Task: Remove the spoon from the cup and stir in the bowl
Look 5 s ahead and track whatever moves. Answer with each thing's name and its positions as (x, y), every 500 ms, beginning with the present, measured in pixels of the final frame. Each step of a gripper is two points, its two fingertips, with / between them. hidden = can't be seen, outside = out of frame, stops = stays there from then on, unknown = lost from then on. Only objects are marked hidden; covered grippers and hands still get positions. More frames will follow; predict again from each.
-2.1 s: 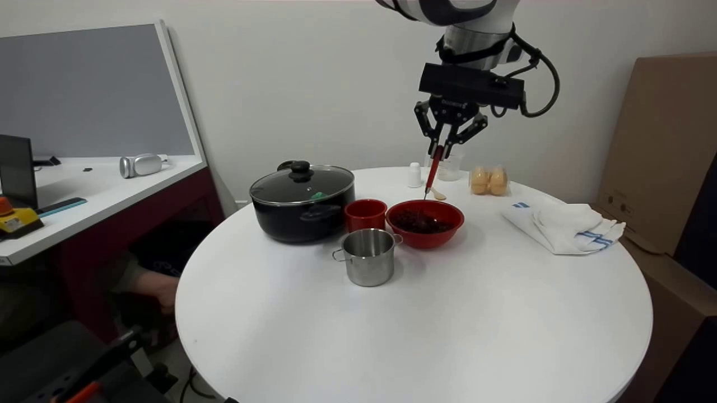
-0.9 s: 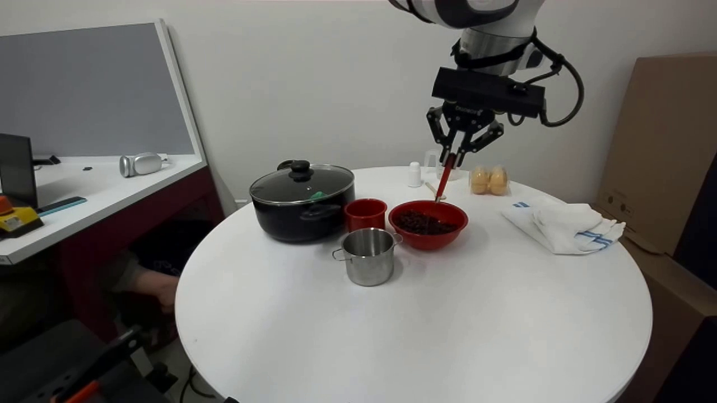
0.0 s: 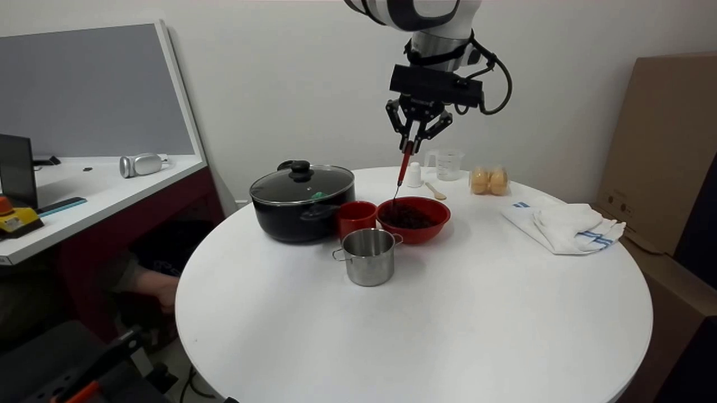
red-handled metal spoon: (400, 181) (401, 171) (402, 161) (399, 156) (391, 164) (395, 174) (410, 185) (428, 192) (445, 188) (441, 174) (416, 161)
gripper: (412, 153)/(405, 152) (435, 150)/(428, 149) (435, 132)/(428, 130) (410, 129)/(403, 127) (404, 135)/(398, 133) (406, 144)/(399, 142) (418, 157)/(411, 154) (444, 172)/(437, 169) (463, 166)/(456, 163) (462, 147)/(455, 144) (431, 134)/(425, 132)

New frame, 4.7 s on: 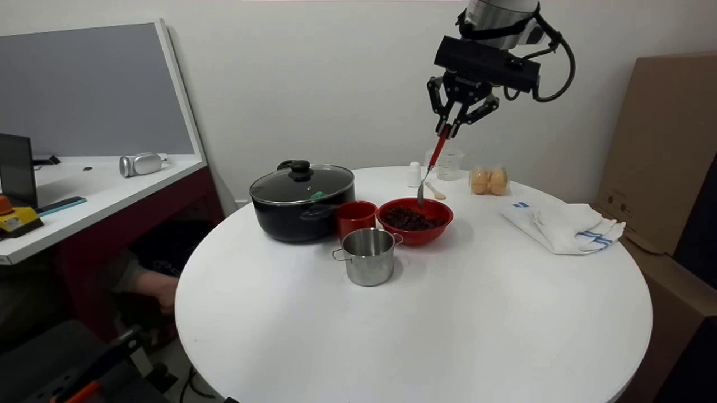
red-handled metal spoon: (431, 166) (403, 157) (394, 158) (402, 159) (404, 163) (404, 169) (404, 176) (407, 181) (409, 186) (421, 188) (438, 187)
gripper: (448, 139)/(441, 136) (418, 131)/(411, 128) (411, 131)/(405, 128) (423, 134)/(416, 131) (423, 139)/(417, 136) (422, 146)/(416, 143) (422, 154)/(415, 151) (416, 157)/(410, 154) (420, 164)/(414, 161) (435, 163)/(429, 160) (454, 164)/(448, 162)

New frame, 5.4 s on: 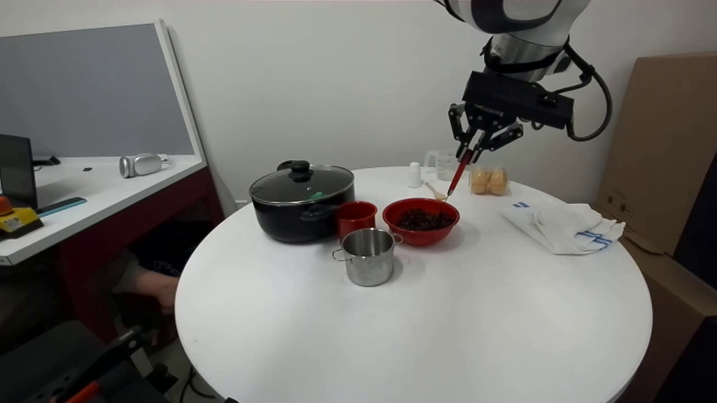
red-handled metal spoon: (453, 187) (436, 188) (421, 189) (418, 187) (435, 185) (437, 176) (412, 148) (383, 126) (362, 131) (366, 156) (371, 168)
gripper: (468, 163)/(460, 161) (457, 163)/(450, 161) (431, 164)/(425, 162) (429, 161)/(423, 159) (448, 158)/(441, 157) (454, 150)/(447, 149) (437, 111)/(430, 110) (395, 95)/(388, 93) (368, 96)/(361, 93) (387, 126)/(380, 123) (389, 139)/(382, 136)

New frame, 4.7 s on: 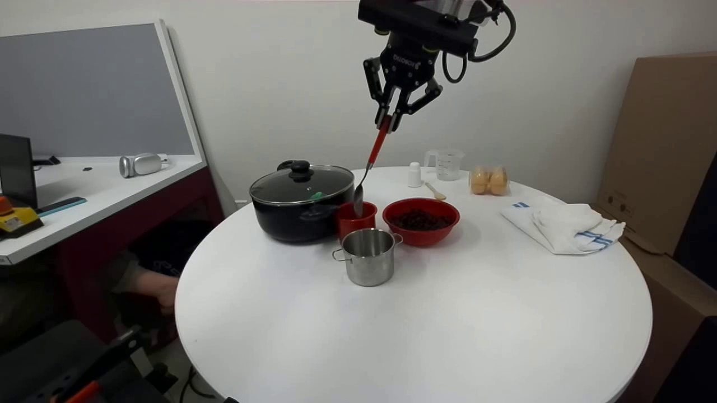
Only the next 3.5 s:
red-handled metal spoon: (371, 165) (371, 169) (366, 167) (367, 160) (376, 168) (380, 187) (379, 195) (370, 200)
gripper: (390, 133)/(383, 129) (388, 140)/(381, 137) (384, 137)/(377, 134) (382, 127)/(375, 124) (392, 136)/(385, 134) (393, 159)/(387, 157) (391, 169)/(385, 167) (401, 181)/(375, 174)

